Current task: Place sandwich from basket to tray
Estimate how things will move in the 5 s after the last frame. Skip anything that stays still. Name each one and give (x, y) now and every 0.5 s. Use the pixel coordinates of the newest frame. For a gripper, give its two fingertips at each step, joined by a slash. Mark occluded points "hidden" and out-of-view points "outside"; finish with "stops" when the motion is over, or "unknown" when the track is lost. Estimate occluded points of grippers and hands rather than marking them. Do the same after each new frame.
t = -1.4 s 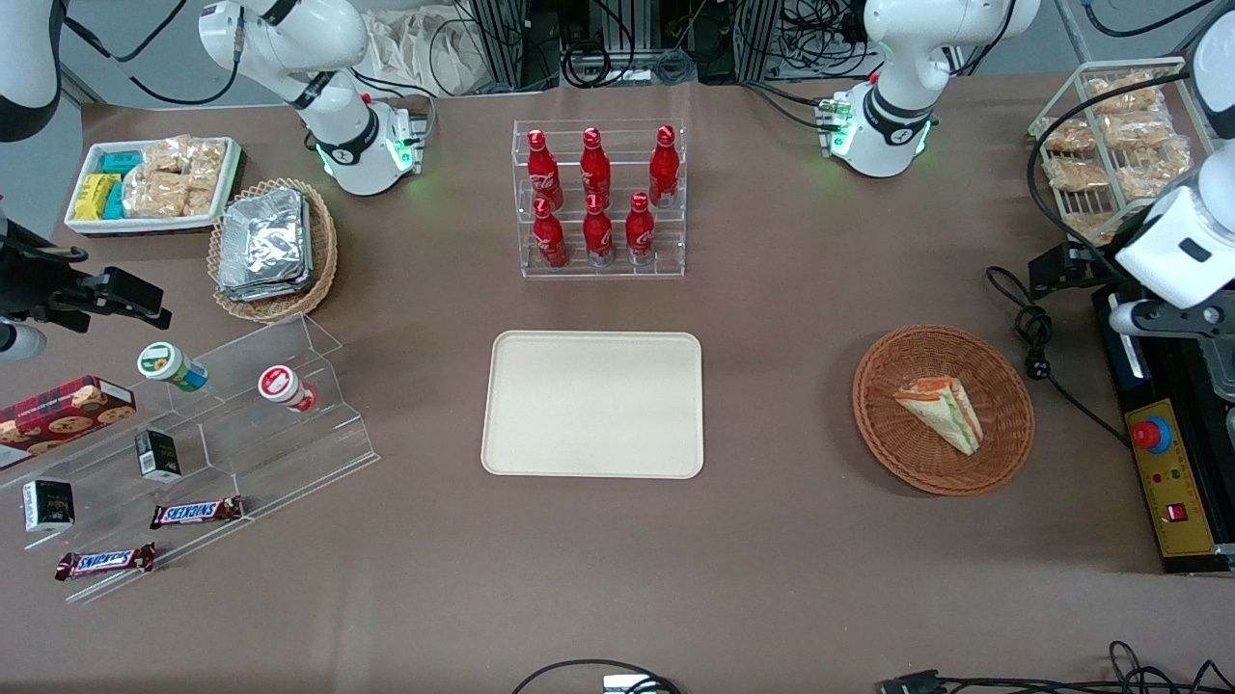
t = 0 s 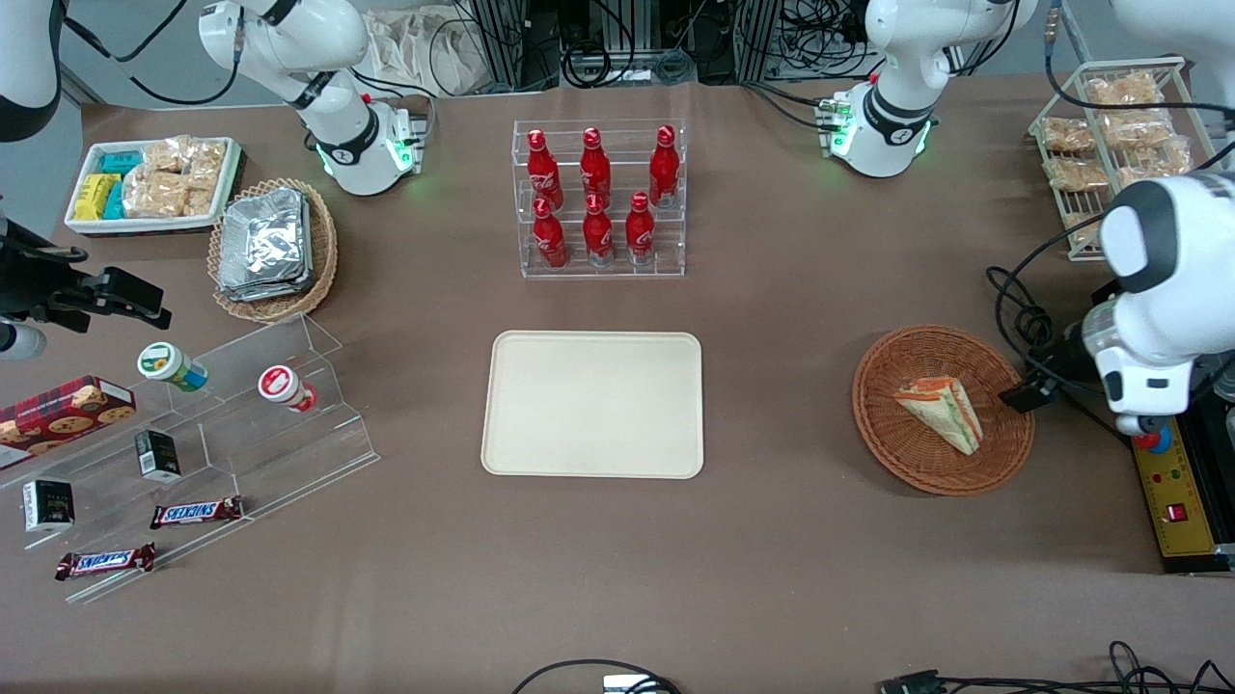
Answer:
triangular sandwich: (940, 411) (940, 411) (940, 411) (946, 416) (956, 426) (893, 437) (768, 434) (695, 423) (681, 421) (667, 419) (664, 418)
right gripper: (1001, 393)/(1015, 409) (983, 399)/(983, 416) (964, 405)/(952, 423) (965, 411)/(950, 430) (978, 417)/(965, 437) (911, 421)/(897, 440) (778, 414)/(761, 427) (702, 407)/(683, 414) (688, 409)/(666, 413) (674, 410)/(649, 413) (719, 387)/(697, 390)

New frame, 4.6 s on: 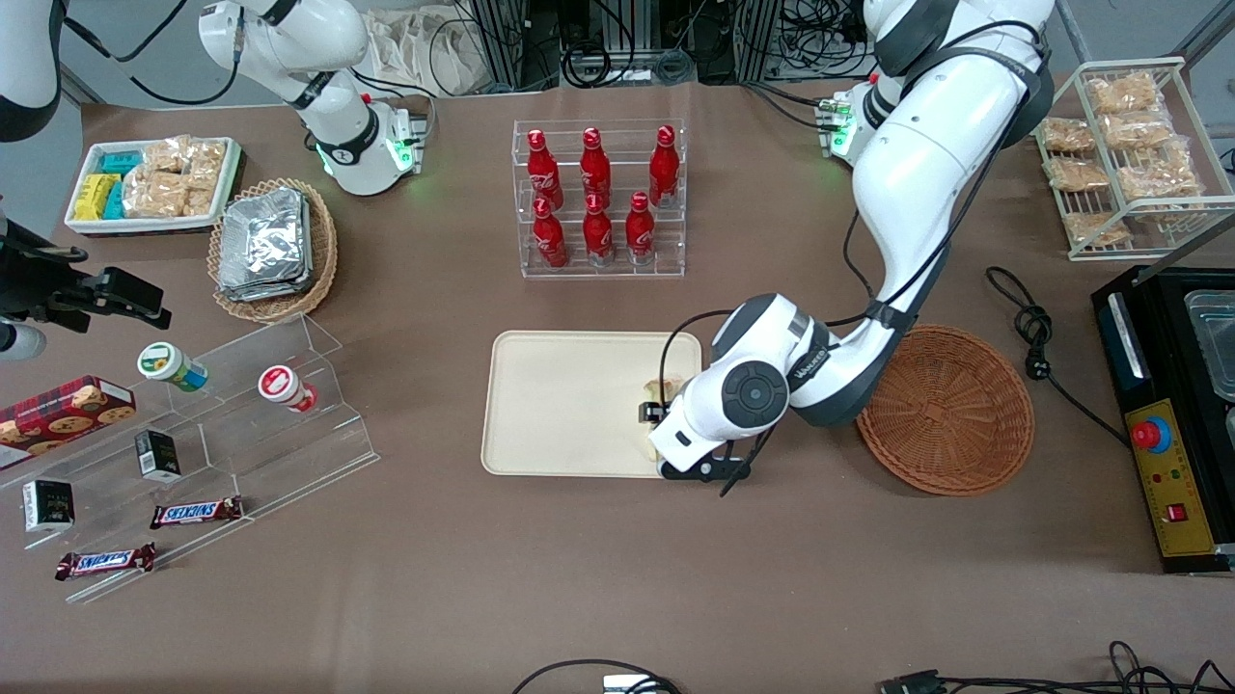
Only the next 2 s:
right gripper: (671, 411)/(646, 413) (730, 381)/(708, 384) (787, 342)/(773, 350) (914, 297)/(911, 316) (1003, 289)/(1007, 308)

